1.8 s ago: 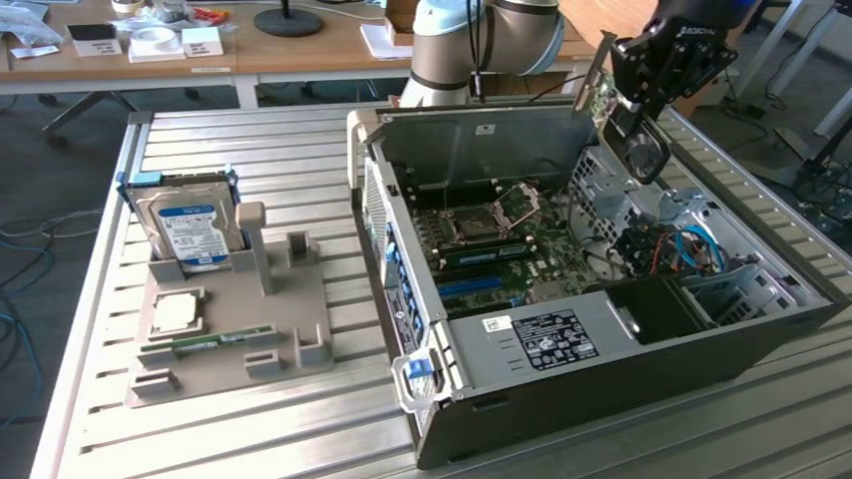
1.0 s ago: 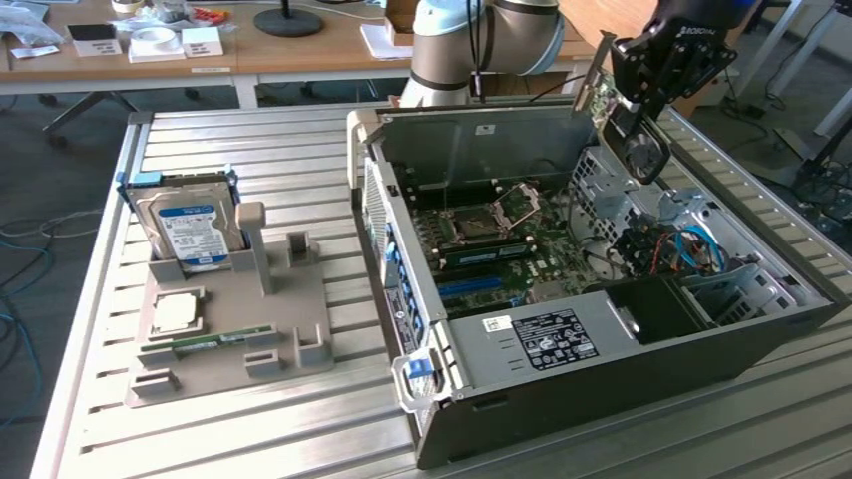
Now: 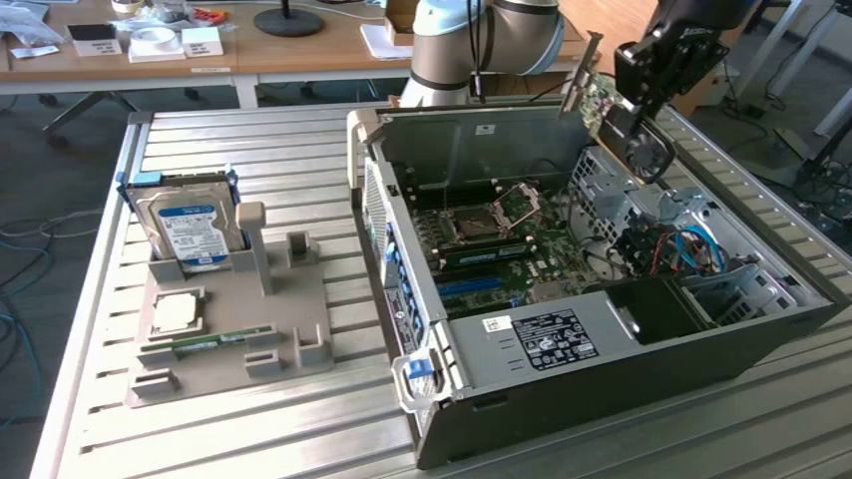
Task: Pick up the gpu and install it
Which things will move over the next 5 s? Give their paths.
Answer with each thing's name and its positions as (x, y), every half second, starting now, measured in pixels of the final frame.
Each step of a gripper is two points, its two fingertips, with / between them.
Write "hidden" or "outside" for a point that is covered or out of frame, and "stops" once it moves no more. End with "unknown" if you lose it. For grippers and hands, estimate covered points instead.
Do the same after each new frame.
graphics card with black fan: (620, 122) (618, 122) (616, 122) (614, 122) (612, 123) (610, 124) (608, 125) (606, 126) stops

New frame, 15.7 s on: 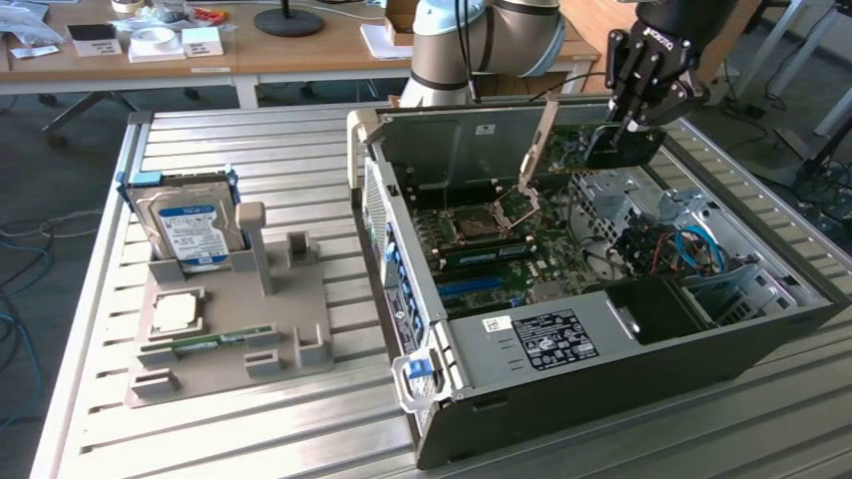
graphics card with black fan: (591, 145) (590, 145) (588, 145) (584, 145) (580, 146) (576, 146) (572, 146) (567, 148) (564, 148) (561, 148) (556, 148)
gripper: (610, 135)/(618, 144) (610, 135)/(618, 144) (607, 135)/(614, 145) (601, 136)/(608, 145) (595, 137)/(603, 146) (594, 137)/(602, 146) (590, 137)/(598, 147) (584, 138)/(591, 147) (582, 138)/(589, 148) (579, 138)/(586, 148) (574, 138)/(581, 148)

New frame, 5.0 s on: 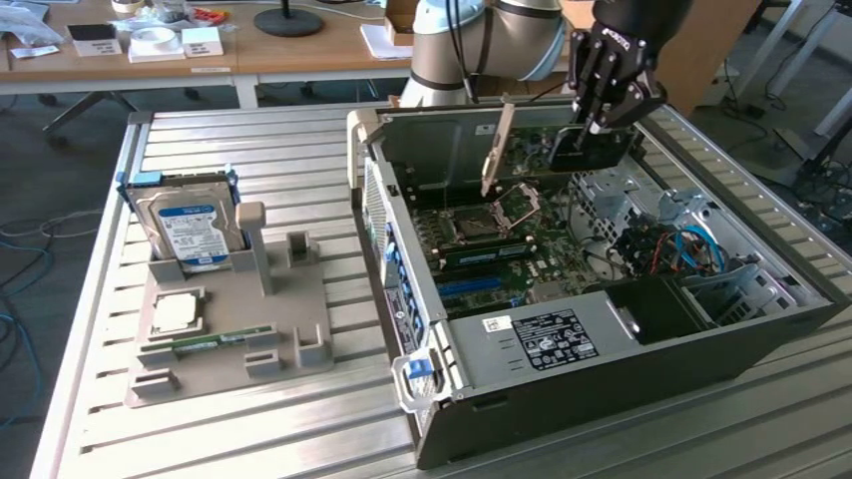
graphics card with black fan: (556, 148) (554, 148) (552, 151) (551, 153) (550, 154) (548, 157) (547, 161) (546, 164) (544, 167) stops
gripper: (574, 138)/(581, 148) (572, 138)/(579, 148) (569, 141)/(576, 151) (567, 144)/(574, 154) (567, 144)/(574, 154) (566, 147)/(573, 157) (564, 151)/(571, 161) (563, 155)/(569, 165) stops

